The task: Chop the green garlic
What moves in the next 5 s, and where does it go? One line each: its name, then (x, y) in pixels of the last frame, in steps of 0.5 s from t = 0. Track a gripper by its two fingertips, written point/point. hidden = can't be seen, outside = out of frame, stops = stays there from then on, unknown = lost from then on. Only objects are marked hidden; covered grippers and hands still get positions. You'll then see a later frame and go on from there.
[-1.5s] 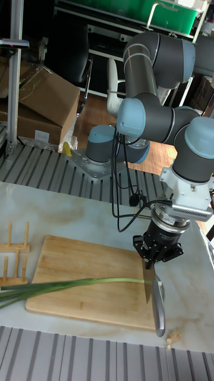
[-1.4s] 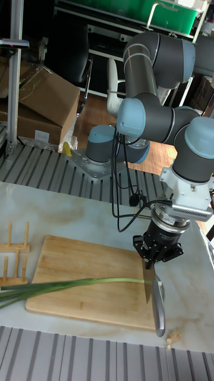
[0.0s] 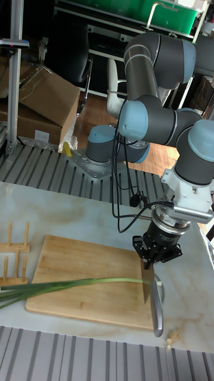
steel kitchen knife: (152, 295) (152, 296) (152, 298) (152, 299) (152, 300) (152, 301) (150, 301) (147, 298) (143, 296) stops
green garlic stalk: (62, 286) (62, 286) (62, 287) (62, 287) (62, 287) (62, 287) (61, 287) (58, 286) (56, 285) stops
white garlic piece: (153, 282) (153, 283) (154, 283) (154, 284) (154, 283) (154, 283) (152, 282) (149, 278) (146, 275) stops
light green garlic piece: (136, 281) (136, 282) (136, 283) (136, 284) (136, 284) (136, 284) (135, 282) (132, 279) (129, 276) stops
black robot gripper: (145, 268)/(148, 269) (145, 270)/(148, 270) (145, 271)/(148, 272) (145, 273)/(147, 273) (145, 273)/(147, 274) (145, 274)/(147, 275) (143, 273)/(146, 274) (140, 270)/(143, 271) (137, 267)/(140, 268) stops

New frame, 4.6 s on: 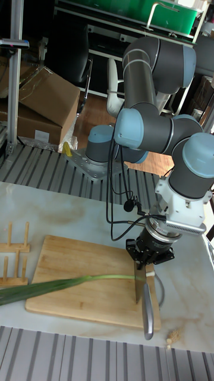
steel kitchen knife: (144, 297) (145, 296) (144, 296) (144, 295) (143, 295) (141, 296) (142, 297) (142, 298) (143, 300) (144, 302) (144, 299)
white garlic piece: (146, 275) (146, 275) (145, 275) (144, 275) (143, 275) (142, 275) stops
light green garlic piece: (129, 277) (129, 278) (128, 277) (127, 276) (125, 276) (124, 278) (124, 278) (124, 278) (125, 280) stops
black robot gripper: (138, 269)/(140, 270) (138, 268)/(141, 269) (137, 268)/(140, 268) (136, 267)/(138, 268) (135, 267)/(137, 267) (134, 268)/(136, 269) (133, 269)/(136, 270) (133, 270)/(136, 271) (134, 272)/(136, 272) (135, 274)/(137, 274) (135, 271)/(137, 271)

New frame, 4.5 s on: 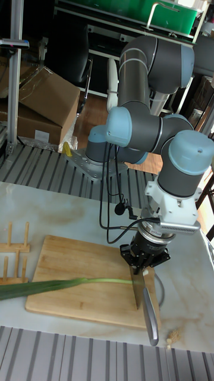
steel kitchen knife: (144, 302) (144, 299) (144, 298) (144, 299) (142, 298) (141, 296) (141, 296) (142, 297) (141, 299) (141, 301) (141, 302)
green garlic stalk: (53, 286) (53, 286) (53, 286) (53, 286) (51, 286) (50, 286) (49, 286) (49, 286) (49, 286) (48, 286) (47, 287)
white garlic piece: (141, 277) (141, 277) (140, 276) (139, 274) (137, 273) (135, 271) (135, 271) (135, 271) hidden hidden hidden
light green garlic piece: (125, 282) (125, 281) (125, 281) (126, 281) (124, 279) (121, 278) stops
black robot gripper: (135, 274)/(137, 274) (135, 271)/(137, 271) (135, 270)/(138, 271) (135, 271)/(138, 272) (134, 270)/(136, 270) (132, 268)/(135, 269) (133, 268)/(135, 269) (134, 268)/(136, 269) (133, 271)/(135, 271) (133, 272)/(135, 273) (132, 274)/(135, 275)

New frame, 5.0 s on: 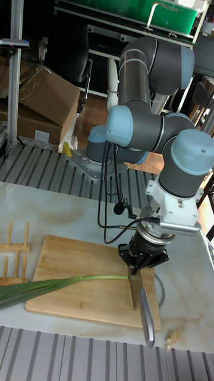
steel kitchen knife: (141, 302) (142, 302) (144, 301) (146, 297) (148, 292) (145, 288) (134, 291) (124, 295) (123, 296) (122, 298) (121, 299)
black robot gripper: (132, 274)/(135, 275) (134, 273)/(136, 274) (135, 272)/(137, 273) (137, 268)/(140, 269) (139, 264)/(142, 264) (137, 260)/(139, 260) (126, 263)/(128, 263) (117, 266)/(119, 266) (116, 267)/(118, 268) (115, 269)/(117, 270) (114, 270)/(117, 270)

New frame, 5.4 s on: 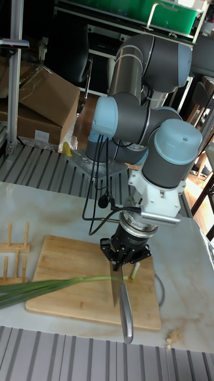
steel kitchen knife: (121, 299) (121, 299) (121, 298) (120, 298) (120, 298) (122, 299) (122, 300) (122, 301) (122, 302) (123, 302) (124, 303)

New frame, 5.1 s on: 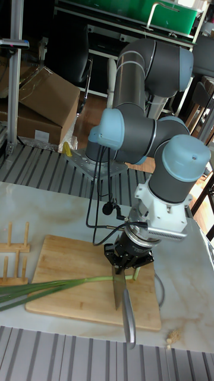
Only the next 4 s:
steel kitchen knife: (124, 303) (126, 304) (128, 304) (130, 303) (130, 301) (128, 299) (122, 300) (116, 300) (110, 301)
light green garlic piece: (124, 277) (125, 276) (126, 275) hidden hidden hidden hidden (127, 271) (127, 271)
black robot gripper: (117, 274)/(119, 274) (118, 274)/(121, 275) (121, 275)/(123, 276) (122, 274)/(124, 274) (122, 271)/(124, 272) (119, 270)/(122, 270) (113, 270)/(115, 270) (107, 270)/(109, 270) (102, 271)/(104, 272)

